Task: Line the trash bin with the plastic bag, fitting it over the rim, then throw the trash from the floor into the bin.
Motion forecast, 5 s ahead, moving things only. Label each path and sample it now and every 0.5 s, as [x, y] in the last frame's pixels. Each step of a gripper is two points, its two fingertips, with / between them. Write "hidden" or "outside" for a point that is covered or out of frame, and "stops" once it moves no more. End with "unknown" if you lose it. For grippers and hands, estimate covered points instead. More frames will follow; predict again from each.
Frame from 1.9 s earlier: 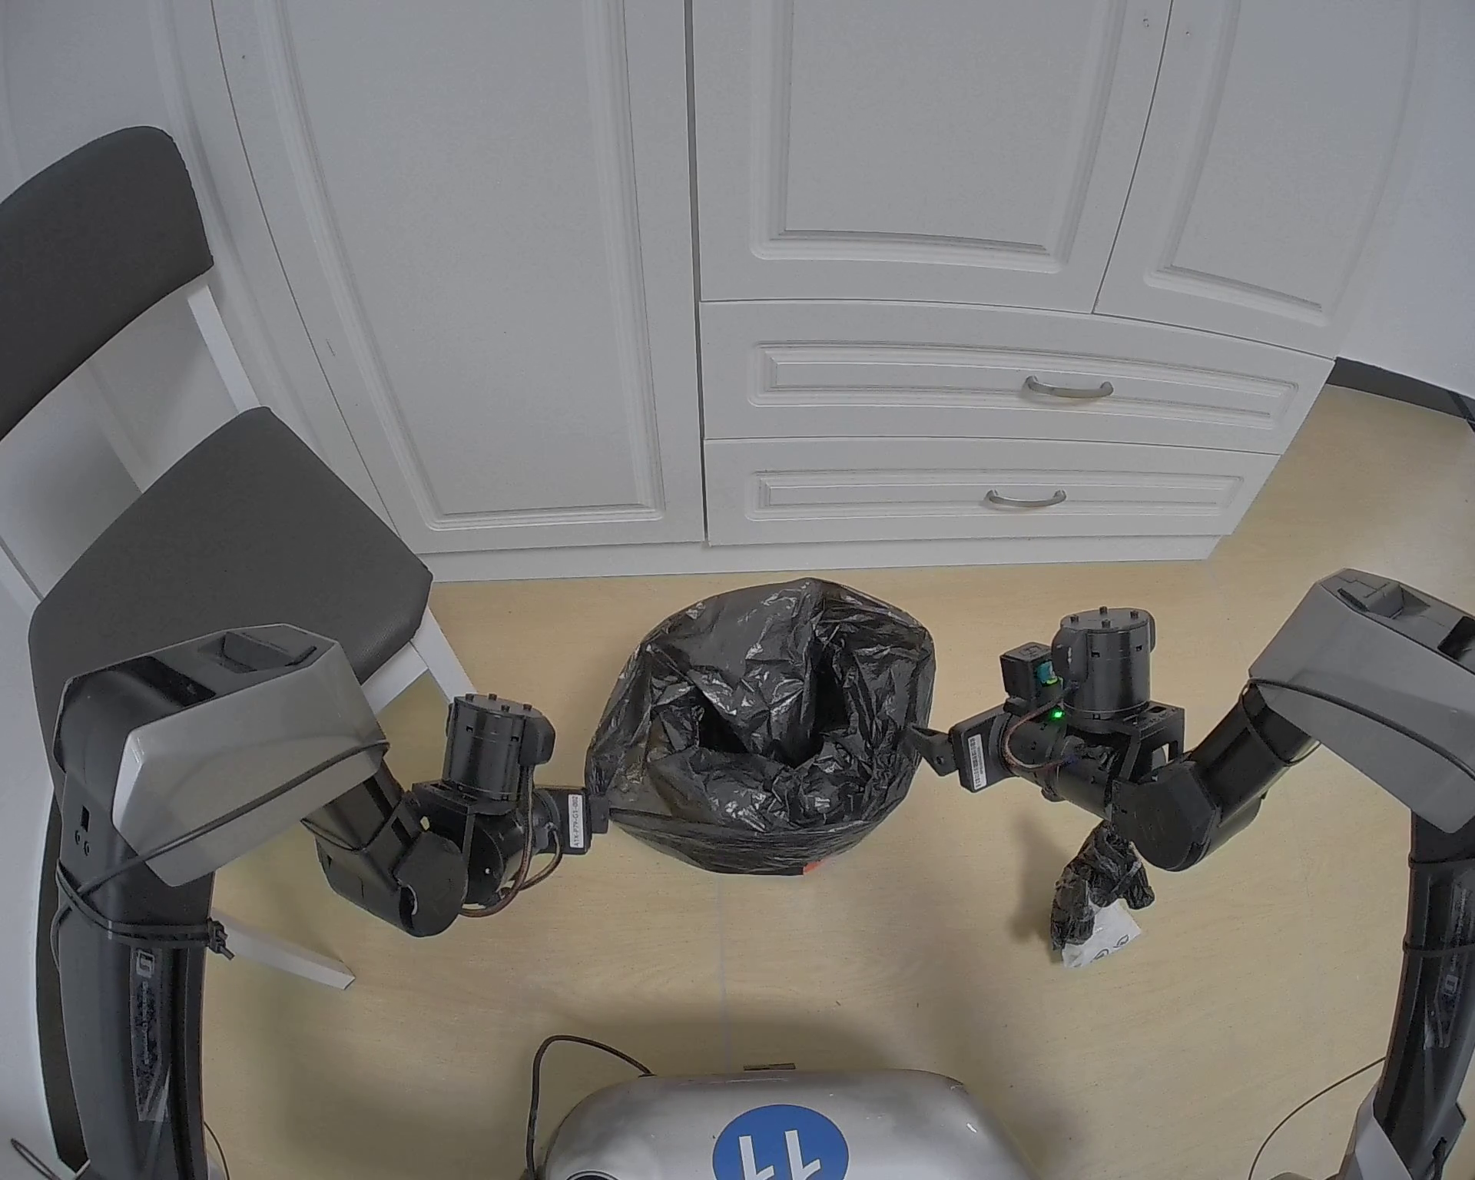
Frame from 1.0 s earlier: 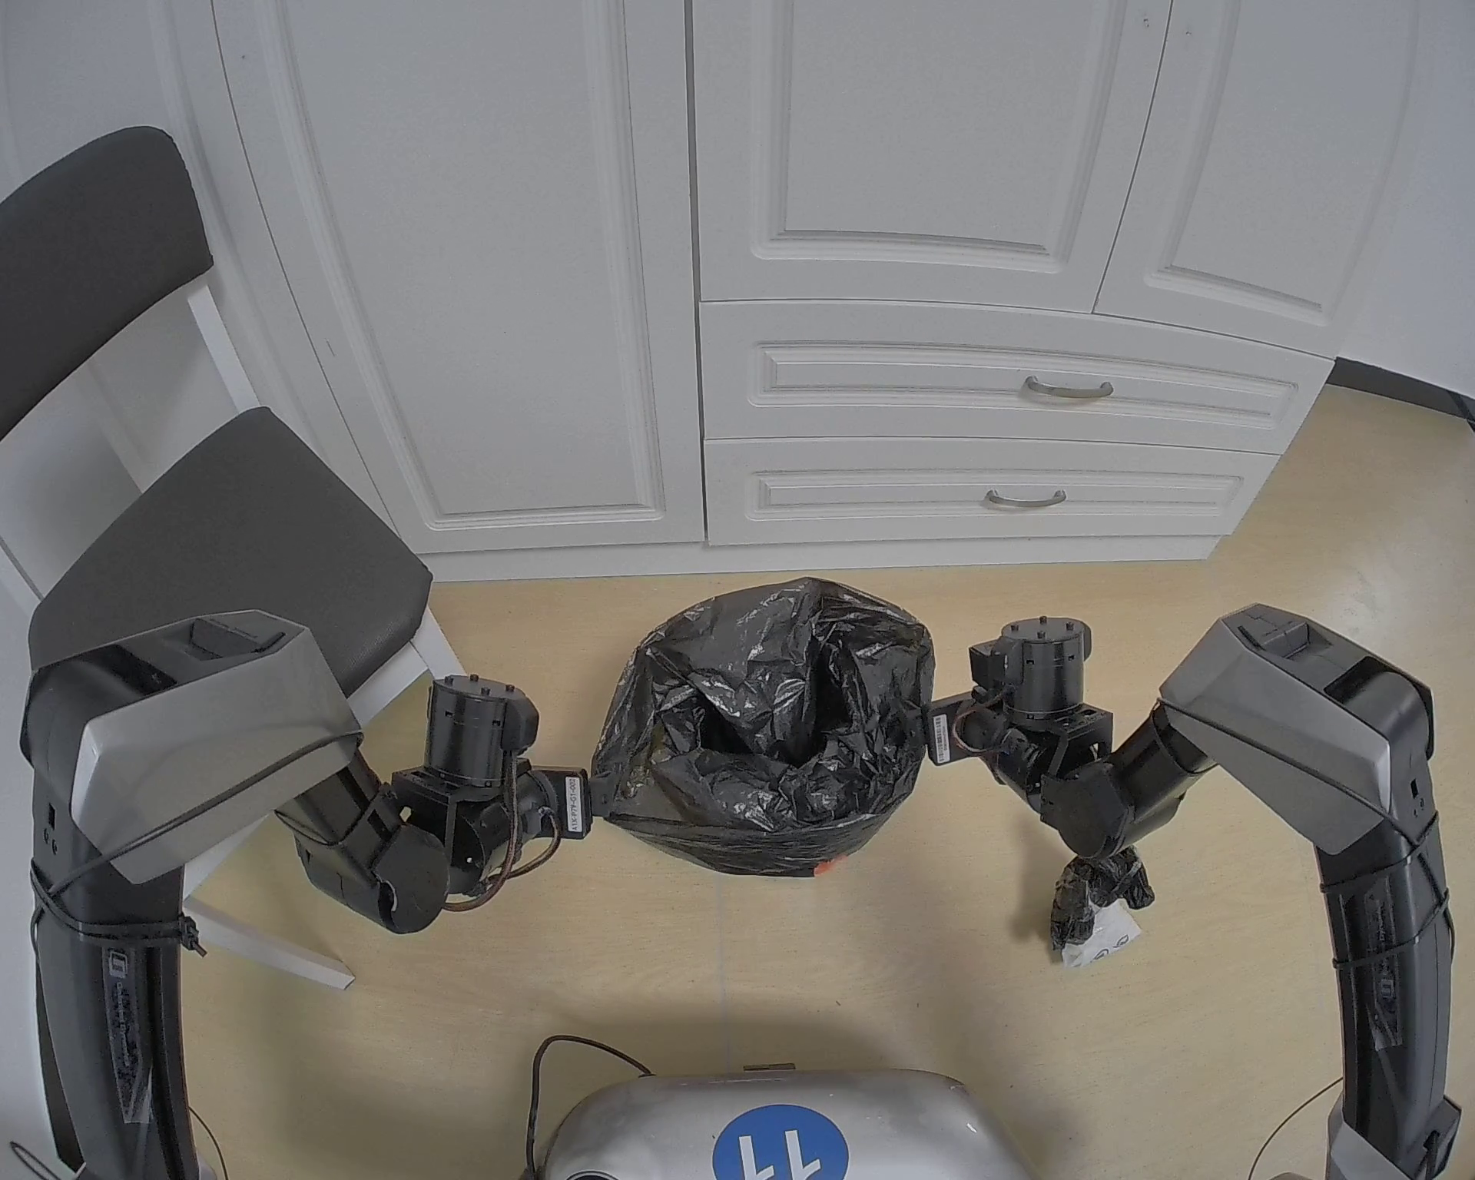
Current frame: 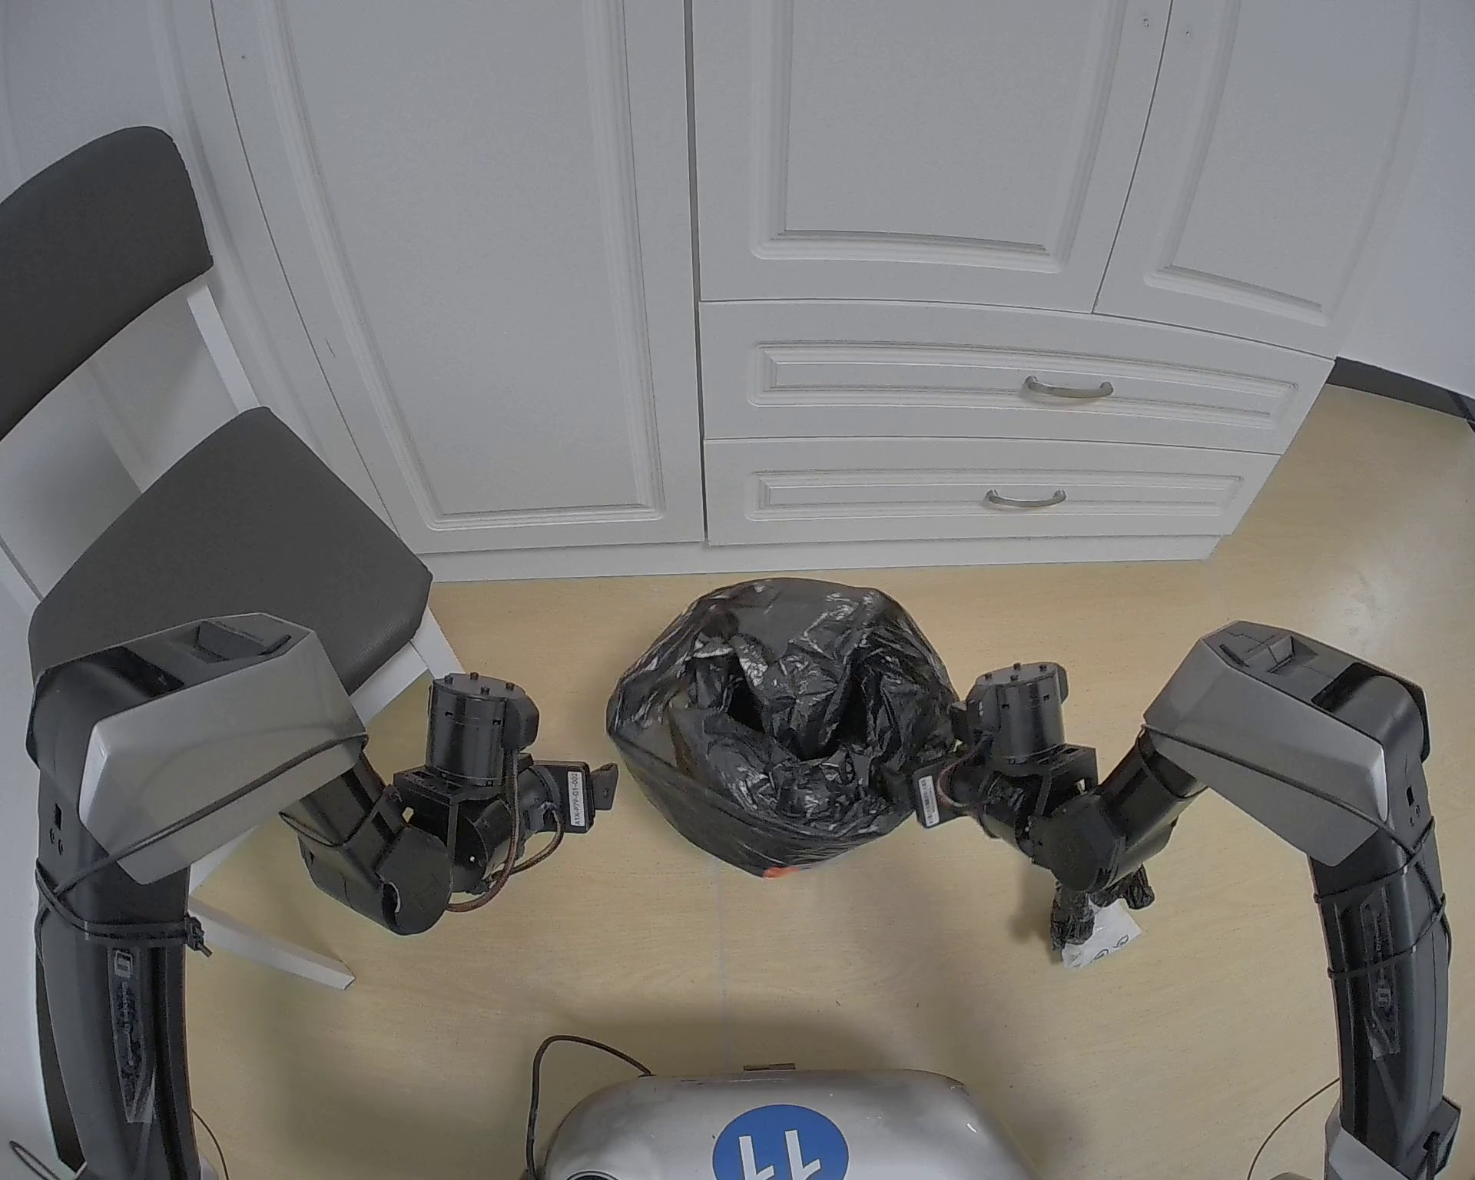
black plastic bag: [784, 724] [774, 722] [811, 723] [825, 728] stops
white trash bin: [786, 740] [782, 738] [816, 745] [827, 750] stops
robot's left gripper: [505, 764]/[609, 768] [503, 757]/[607, 761] [500, 749]/[605, 750] [500, 749]/[605, 751] [505, 754]/[610, 758] [506, 759]/[611, 763] [510, 767]/[616, 772] [511, 761]/[617, 767] [516, 763]/[624, 770] [525, 771]/[634, 779] [541, 780]/[650, 791]
robot's right gripper: [889, 773]/[981, 739] [805, 853]/[902, 807] [832, 769]/[935, 733] [859, 714]/[963, 684] [898, 707]/[998, 679] [969, 848]/[1044, 770] [948, 878]/[1021, 807] [956, 815]/[1040, 744] [936, 809]/[1021, 746] [913, 803]/[1002, 739] [899, 879]/[977, 811]

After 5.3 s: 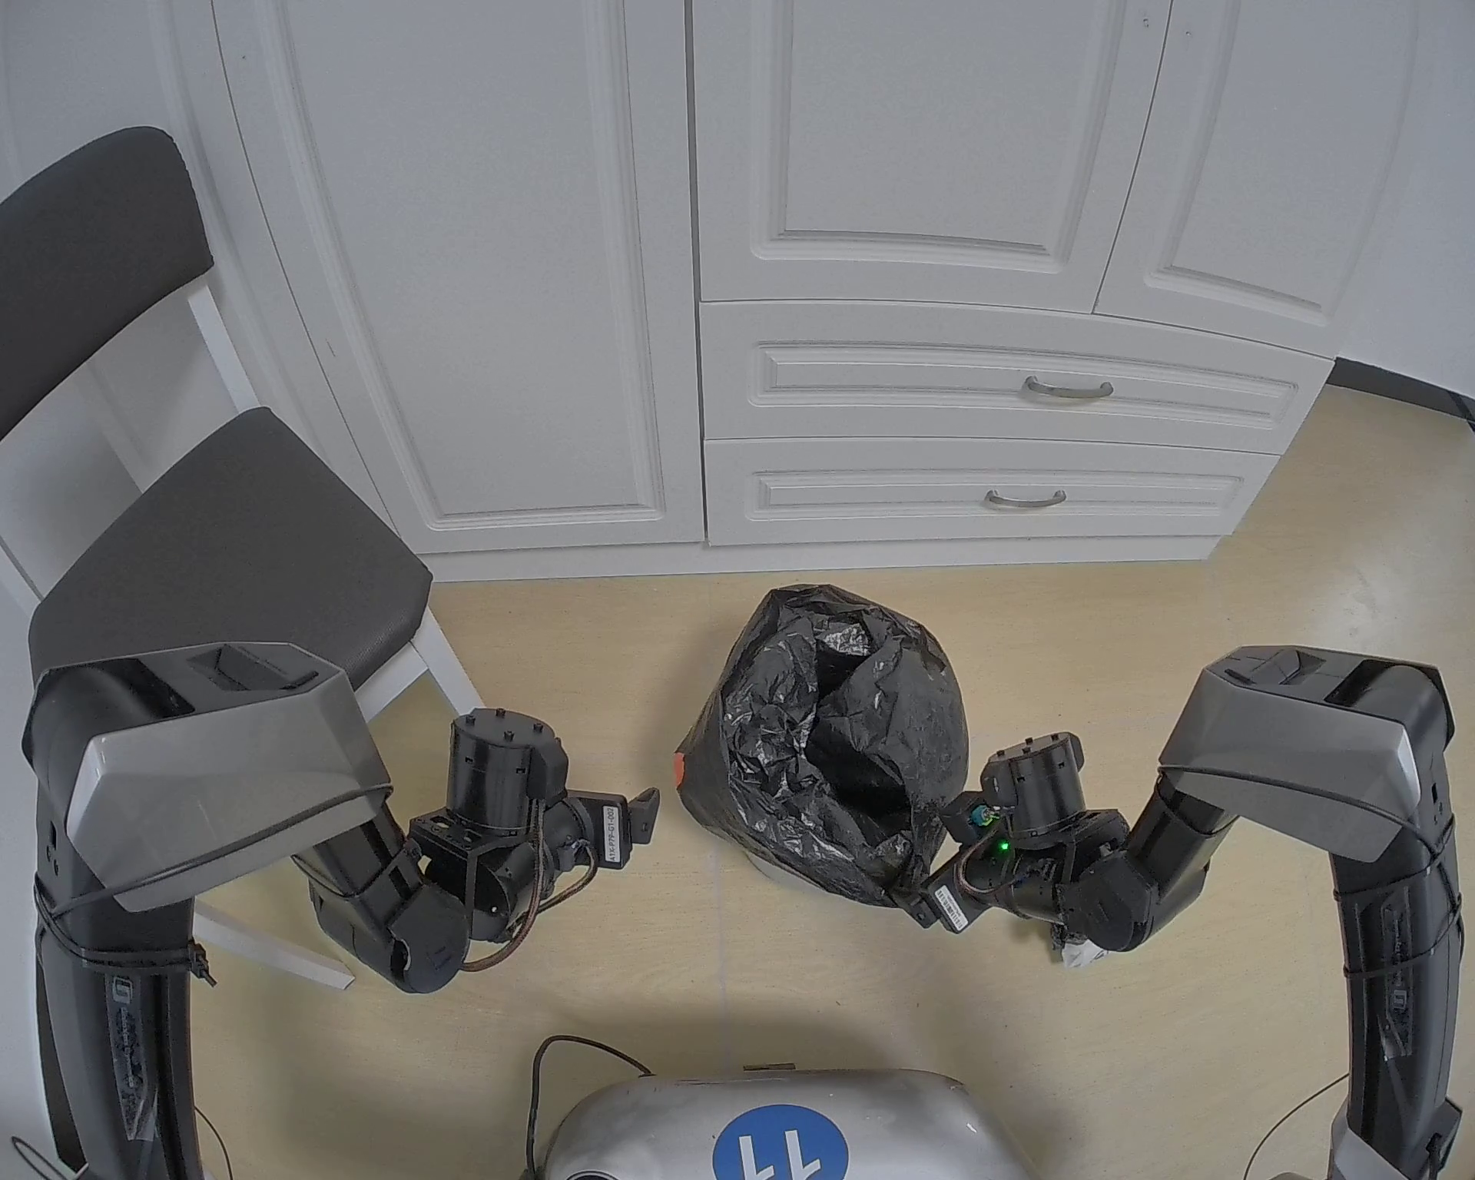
white trash bin: [832, 751] [832, 751] [832, 751] [833, 750] [834, 749] [834, 749] [834, 749] [834, 749] [834, 749] [818, 749] [803, 743]
robot's left gripper: [541, 782]/[651, 793] [539, 781]/[649, 791] [538, 781]/[647, 792] [535, 780]/[645, 790] [535, 776]/[644, 786] [534, 777]/[643, 786] [542, 761]/[652, 769] [637, 672]/[746, 696] [624, 712]/[727, 736] [596, 735]/[696, 756] [602, 745]/[701, 764]
robot's right gripper: [898, 890]/[975, 823] [911, 801]/[1000, 732] [886, 739]/[983, 698] [942, 709]/[1036, 673] [984, 697]/[1075, 664] [986, 734]/[1071, 701] [990, 755]/[1073, 724] [1008, 731]/[1093, 699] [1017, 720]/[1103, 689] [1013, 713]/[1099, 684] [961, 664]/[1056, 642]

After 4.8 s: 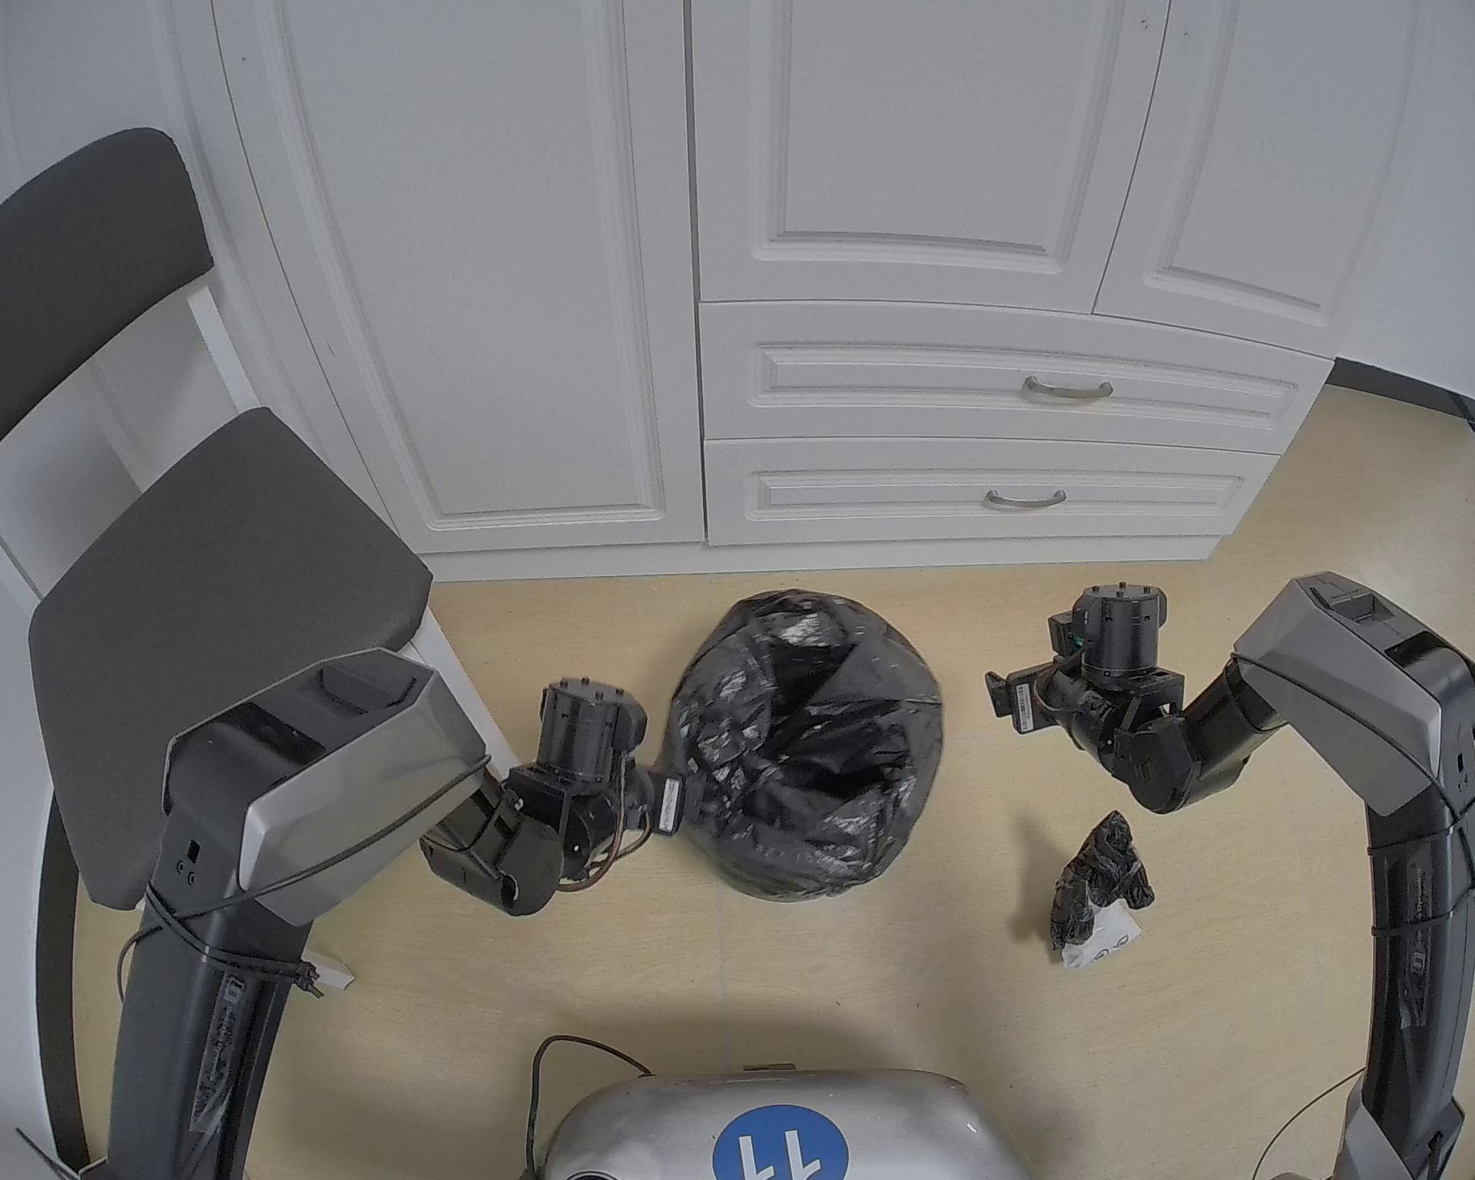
black plastic bag: [804, 742] [799, 724] [807, 724] [812, 726] [830, 726] [825, 721] [820, 715] [818, 710] stops
robot's left gripper: [598, 750]/[697, 771] [604, 730]/[703, 747] [608, 702]/[708, 718] [621, 686]/[724, 701] [631, 681]/[737, 698] [655, 667]/[762, 687] [691, 669]/[799, 691] [699, 650]/[804, 672] [656, 649]/[754, 674] [623, 634]/[721, 658] [621, 628]/[721, 652]
robot's right gripper: [993, 676]/[1083, 651] [922, 667]/[1019, 646] [882, 657]/[980, 635] [848, 683]/[942, 649] [889, 711]/[973, 666] [858, 765]/[944, 710] [873, 729]/[960, 680] [896, 673]/[988, 635] [920, 686]/[1009, 647] [928, 690]/[1016, 650] [918, 674]/[1010, 637]

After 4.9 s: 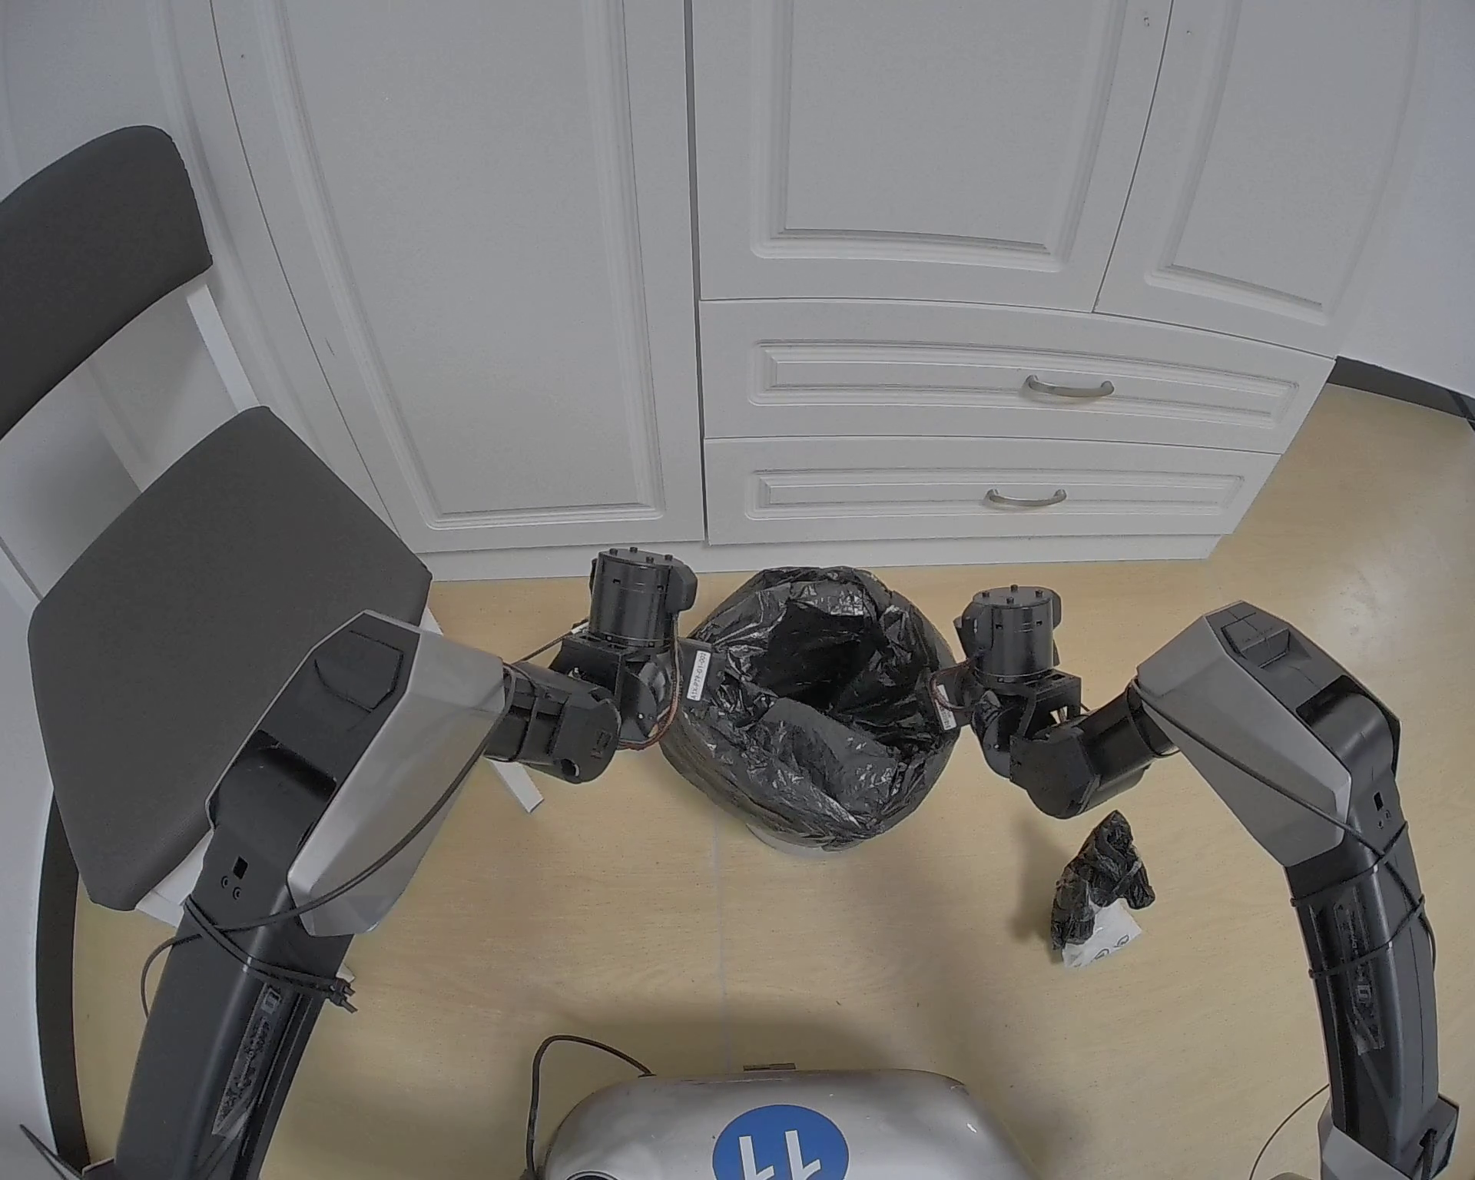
robot's left gripper: [610, 627]/[710, 650] [641, 641]/[747, 664] [611, 651]/[726, 676] [586, 627]/[708, 649] [579, 618]/[703, 640] [576, 617]/[700, 638] [573, 615]/[697, 635] [572, 616]/[697, 634] [571, 620]/[696, 638] [569, 624]/[694, 642] [556, 629]/[682, 647]
robot's right gripper: [927, 672]/[1018, 636] [874, 674]/[973, 635] [831, 654]/[837, 653] [813, 751]/[818, 750] [804, 762]/[809, 761] [795, 691]/[800, 691] [780, 652]/[784, 653] [771, 665]/[775, 666] [821, 679]/[826, 679] [843, 680]/[848, 680] [809, 716]/[814, 716]

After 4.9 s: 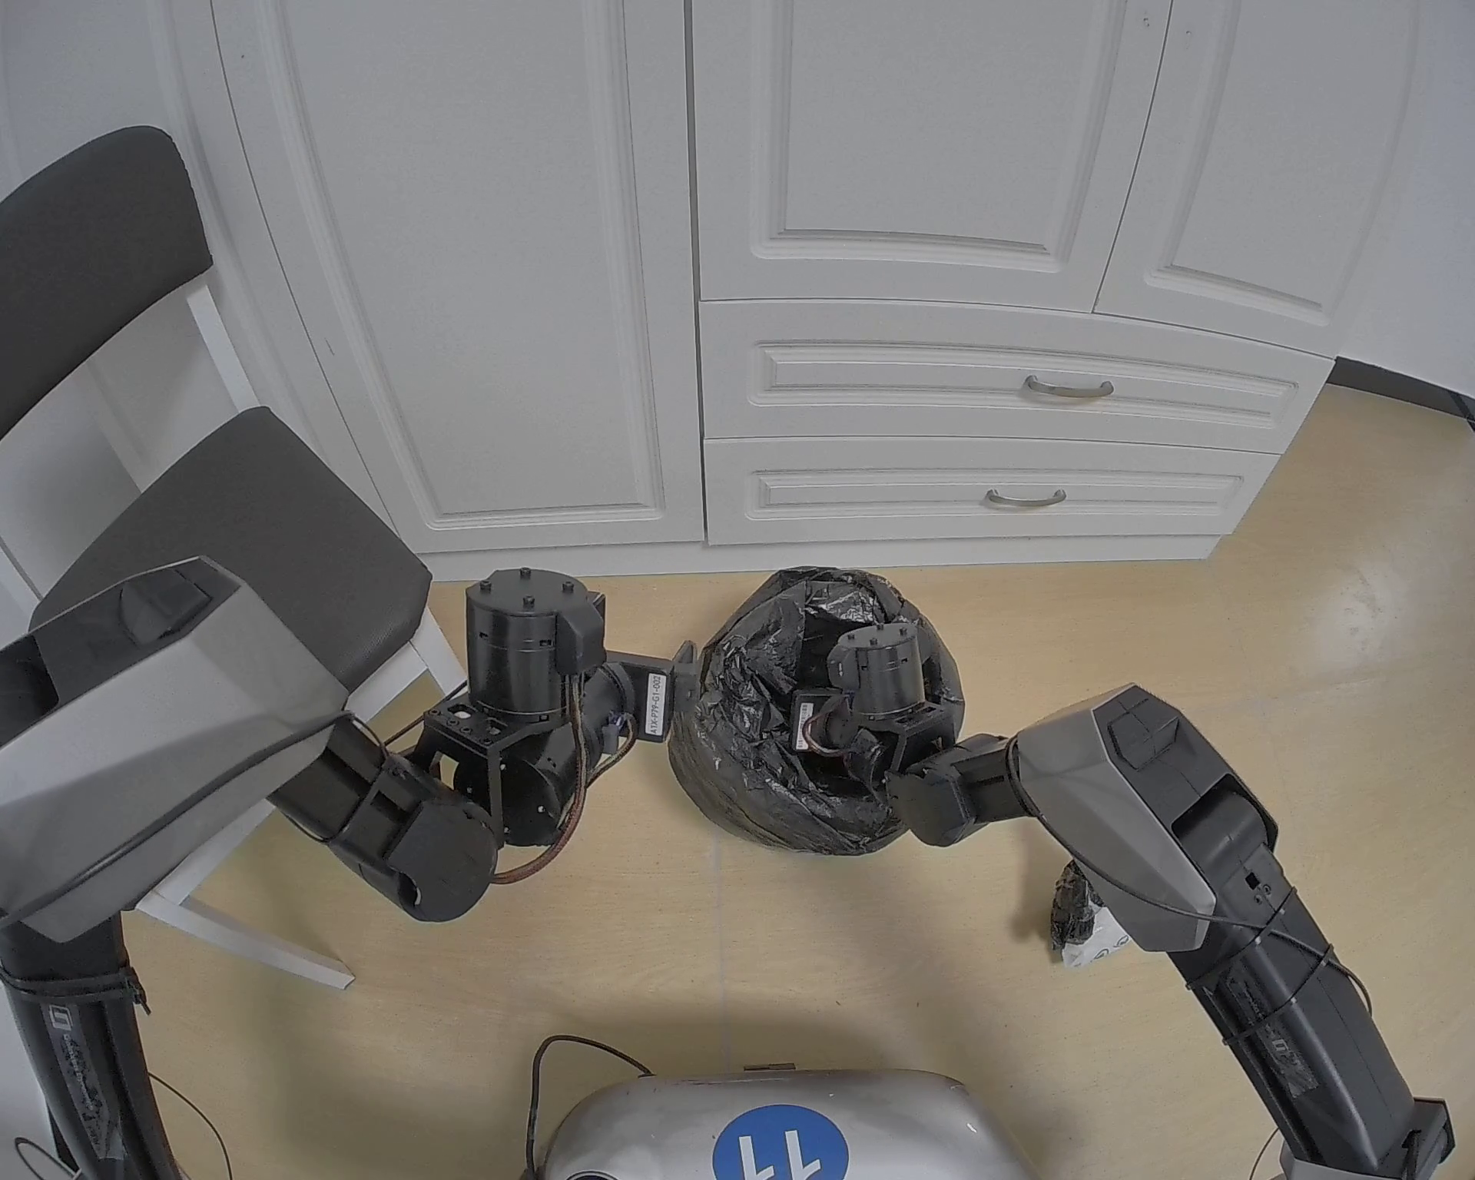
robot's left gripper: [559, 629]/[685, 647] [550, 635]/[676, 654] [548, 636]/[674, 654] [545, 637]/[672, 655] [546, 664]/[673, 684] [555, 741]/[667, 765] [541, 724]/[640, 739] [548, 724]/[643, 742] [565, 740]/[631, 808] [604, 720]/[666, 788] [650, 715]/[710, 784]
robot's right gripper: [818, 696]/[823, 696] [808, 744]/[813, 744] [773, 706]/[778, 707] [760, 712]/[765, 713] [785, 678]/[790, 679] [941, 637]/[946, 637] [1010, 592]/[1015, 592] [1002, 603]/[1007, 603] [997, 611]/[1002, 611] stops

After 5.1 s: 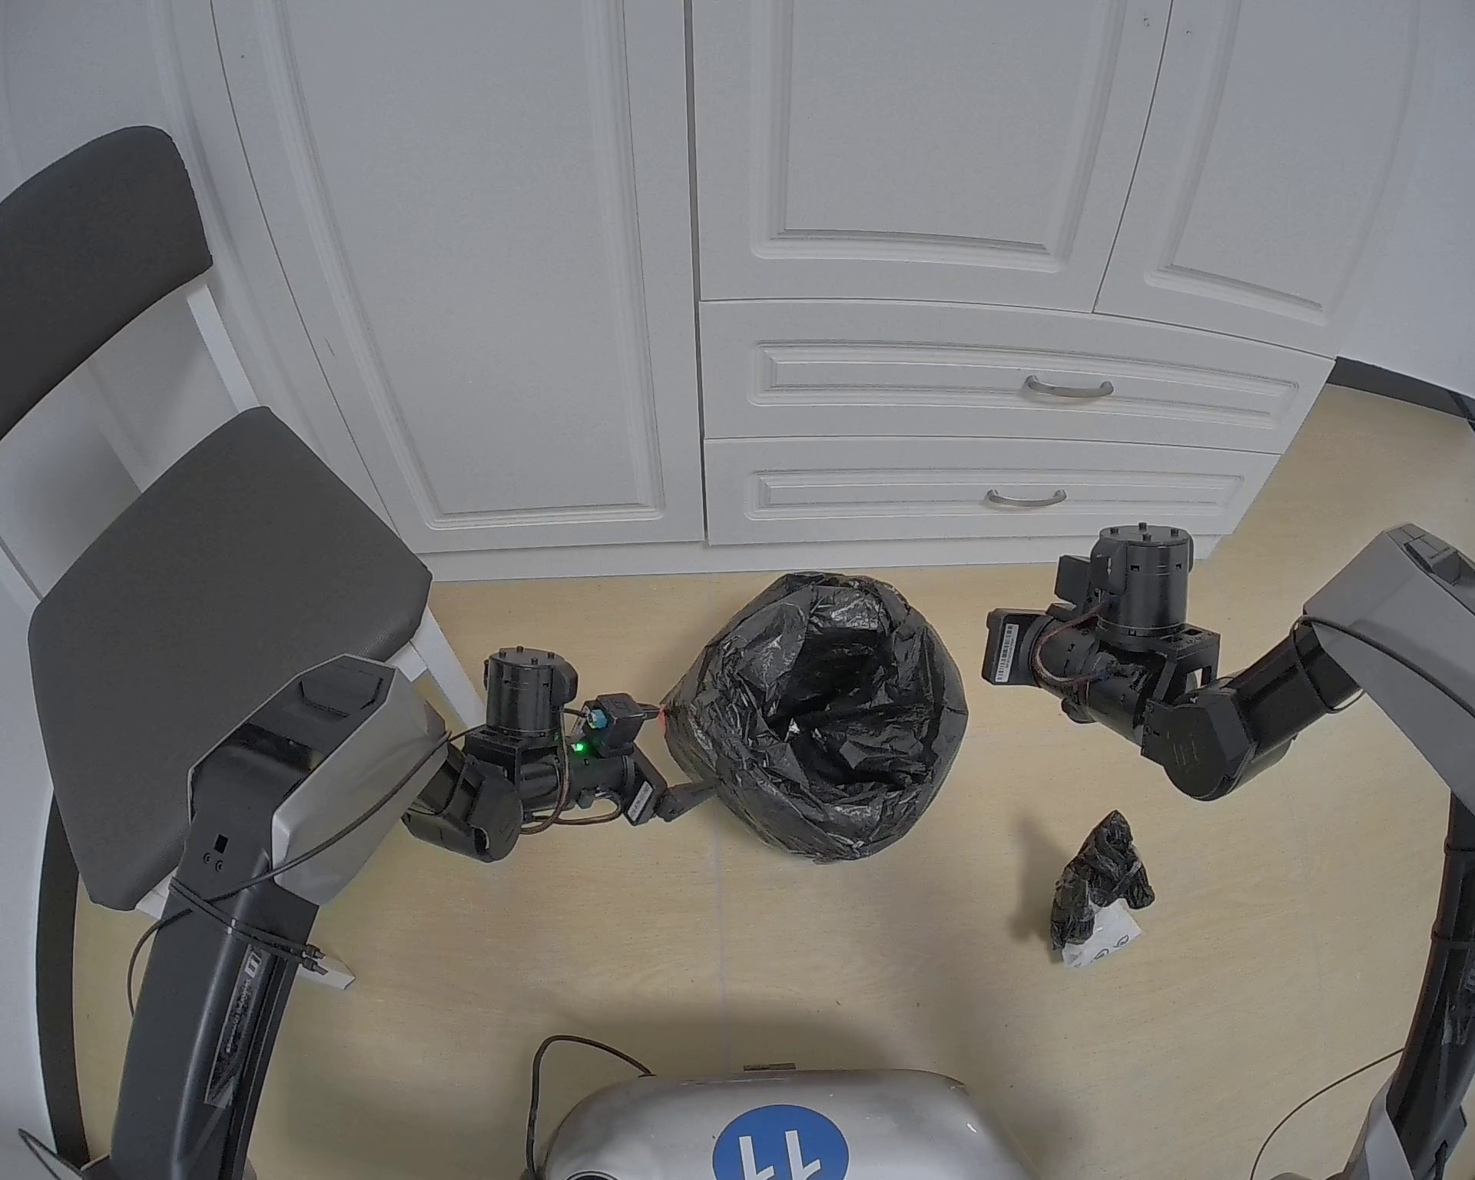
robot's left gripper: [655, 712]/[715, 780] [686, 741]/[690, 745] [663, 739]/[678, 758] [650, 691]/[706, 759] [683, 711]/[703, 738] [670, 718]/[673, 722] [644, 767]/[647, 770] [646, 754]/[649, 757] [696, 795]/[699, 798] [675, 741]/[715, 775] [619, 759]/[686, 812]
robot's right gripper: [991, 619]/[996, 620] [988, 623]/[993, 623] [987, 626]/[991, 626] [984, 629]/[988, 629] [984, 629]/[989, 629] [981, 632]/[986, 632] [975, 638]/[980, 638] [976, 637]/[981, 637] [968, 651]/[973, 651] [966, 657]/[970, 657] [980, 653]/[985, 652]

